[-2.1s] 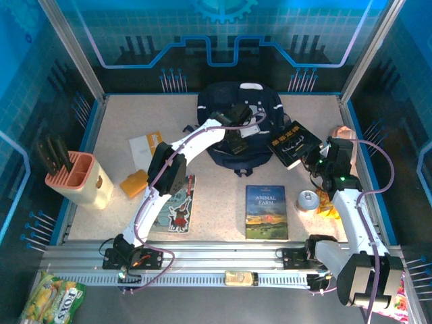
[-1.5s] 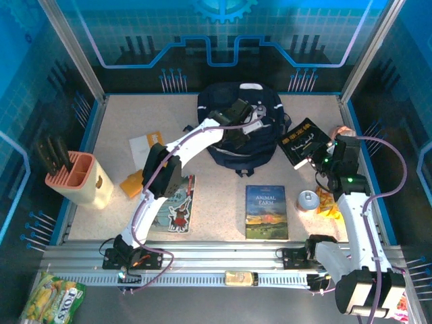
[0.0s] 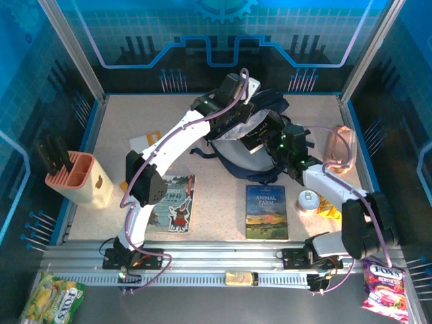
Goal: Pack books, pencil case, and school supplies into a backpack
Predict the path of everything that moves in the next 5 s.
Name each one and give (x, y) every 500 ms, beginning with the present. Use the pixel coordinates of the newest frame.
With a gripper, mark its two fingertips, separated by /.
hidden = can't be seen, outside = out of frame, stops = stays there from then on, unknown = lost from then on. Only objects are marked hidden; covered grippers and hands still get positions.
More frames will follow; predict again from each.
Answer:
navy blue backpack: (247, 135) (245, 135) (238, 134) (228, 132) (217, 131) (209, 130) stops
black book with gold lettering: (256, 128) hidden hidden (234, 125) hidden hidden hidden hidden hidden hidden hidden
Animal Farm book: (266, 212) (266, 212) (266, 212) (266, 212) (266, 212) (266, 209) (266, 196) (266, 191) stops
left gripper: (248, 117)/(246, 119) (246, 114)/(244, 116) (239, 114)/(236, 116) (232, 118)/(229, 121) (230, 126)/(226, 131) (232, 137)/(228, 144) (250, 156)/(242, 164) (258, 166)/(247, 175) (259, 170)/(247, 177) stops
right gripper: (263, 135)/(262, 138) (252, 131)/(252, 137) (246, 129)/(246, 138) (246, 138)/(247, 148) (250, 161)/(253, 170) (255, 177)/(258, 184) (261, 164)/(264, 172) (270, 169)/(273, 176) (274, 177)/(277, 183) stops

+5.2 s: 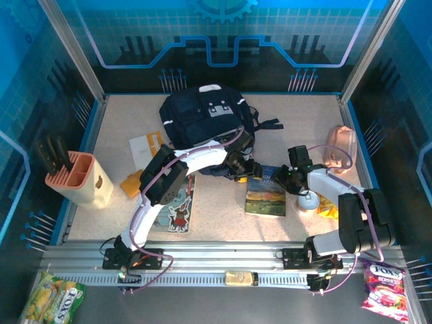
Animal Farm book: (266, 191) (266, 188) (267, 186) (261, 177) (230, 145) (210, 125) (210, 124) (230, 123) (266, 121) (285, 128) (285, 129)
left gripper: (262, 172)/(249, 180) (261, 170)/(252, 177) (259, 169)/(254, 174) (252, 163)/(250, 167) (217, 139)/(215, 142) (195, 124)/(193, 128) (193, 125)/(191, 131) (200, 126)/(197, 137) (220, 134)/(215, 141) (235, 150)/(228, 153) (231, 151)/(226, 153)
right gripper: (273, 176)/(276, 183) (273, 174)/(276, 181) (273, 171)/(277, 180) (269, 166)/(273, 177) (250, 148)/(254, 165) (233, 135)/(237, 154) (226, 131)/(227, 143) (243, 132)/(244, 136) (279, 131)/(278, 135) (294, 136)/(293, 140) (294, 137)/(293, 140)

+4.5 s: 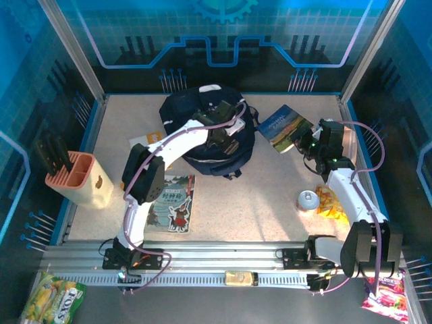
navy blue backpack: (209, 130) (209, 130) (209, 130) (209, 130) (215, 136) (221, 142) (225, 145) stops
Animal Farm book: (285, 128) (285, 129) (285, 130) (290, 135) (274, 145) (253, 146) (239, 139) (233, 137) (233, 137) hidden hidden
left gripper: (235, 150)/(228, 153) (231, 151)/(226, 153) (227, 152)/(223, 154) (229, 143)/(226, 145) (232, 132)/(229, 134) (234, 128)/(231, 130) (233, 128)/(230, 130) (233, 127)/(230, 129) (232, 129)/(230, 131) (235, 133)/(230, 138) (217, 138)/(211, 146)
right gripper: (294, 136)/(293, 140) (294, 137)/(293, 140) (294, 137)/(294, 140) (299, 143)/(298, 146) (286, 152)/(286, 155) (267, 152)/(266, 155) (250, 146)/(250, 150) (243, 141)/(241, 151) (252, 144)/(252, 157) (263, 136)/(266, 147) (247, 132)/(251, 140)

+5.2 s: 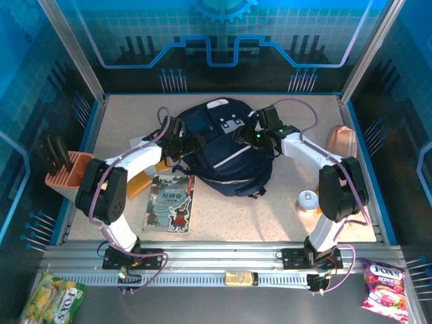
navy blue backpack: (227, 146) (235, 145) (242, 144) (246, 144) stops
teal illustrated Chinese book: (169, 203) (169, 203) (169, 203) (172, 202) (177, 198) (182, 195) (186, 192) (186, 192) (187, 191) (189, 190) (191, 189)
left gripper: (205, 140)/(198, 150) (198, 131)/(192, 141) (191, 122)/(187, 132) (184, 120)/(181, 130) (178, 129)/(175, 139) (172, 139)/(169, 149) (168, 153)/(164, 164) (169, 173)/(161, 187) (170, 178)/(164, 190) (172, 178)/(169, 187) (174, 178)/(173, 184)
right gripper: (234, 134)/(238, 141) (222, 144)/(226, 151) (209, 154)/(213, 162) (201, 163)/(205, 170) (197, 169)/(201, 175) (194, 175)/(198, 181) (194, 178)/(198, 183) (197, 177)/(201, 183) (198, 176)/(202, 182) stops

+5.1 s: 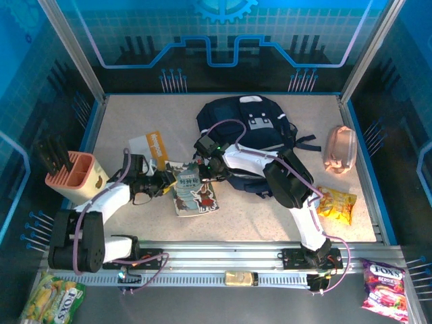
teal illustrated Chinese book: (192, 188) (181, 173) (184, 148) (196, 125) (204, 113) (211, 116) (249, 117) (292, 131) (307, 141) (312, 142) (319, 144)
left gripper: (175, 178)/(174, 184) (165, 165)/(164, 170) (168, 146)/(166, 150) (179, 129)/(177, 133) (188, 119)/(186, 122) (193, 119)/(190, 124) (218, 125)/(213, 134) (259, 152)/(251, 157) (266, 168)/(256, 170) (260, 169)/(254, 171) (257, 168)/(254, 169)
right gripper: (200, 175)/(204, 181) (196, 166)/(201, 174) (214, 151)/(220, 163) (224, 136)/(229, 152) (221, 126)/(223, 141) (228, 128)/(229, 132) (262, 128)/(262, 132) (300, 142)/(299, 146) (313, 150)/(313, 153) (317, 152)/(317, 155) (322, 154)/(321, 158)

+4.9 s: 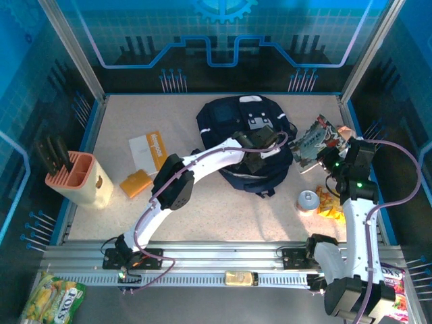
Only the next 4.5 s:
teal illustrated Chinese book: (317, 143) (327, 148) (316, 152) (299, 148) (285, 143) (271, 139) (259, 134) (254, 133) hidden hidden
left gripper: (257, 169)/(254, 171) (258, 161)/(255, 163) (255, 142)/(252, 144) (258, 137)/(255, 139) (258, 135)/(255, 137) (257, 134)/(255, 136) (256, 133)/(253, 135) (251, 132)/(248, 134) (245, 135)/(241, 138) (238, 140)/(232, 146)
right gripper: (321, 153)/(320, 157) (326, 159)/(325, 162) (321, 162)/(320, 165) (308, 157)/(308, 161) (295, 154)/(294, 157) (281, 150)/(280, 153) (270, 145)/(269, 149) (266, 141)/(272, 158) (271, 140)/(279, 160) (281, 141)/(285, 153)

